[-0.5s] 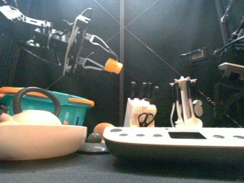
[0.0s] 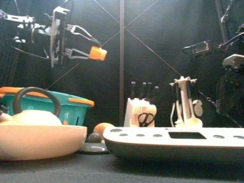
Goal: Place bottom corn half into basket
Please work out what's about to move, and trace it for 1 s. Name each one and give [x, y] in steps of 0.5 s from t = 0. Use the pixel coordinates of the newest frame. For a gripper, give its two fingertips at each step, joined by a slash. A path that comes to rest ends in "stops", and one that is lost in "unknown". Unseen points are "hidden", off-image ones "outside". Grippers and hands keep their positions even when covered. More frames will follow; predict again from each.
yellow toy corn half: [98, 53] [67, 76] hidden
left gripper: [101, 46]/[98, 59] [70, 71]/[66, 81] [64, 88]/[56, 100]

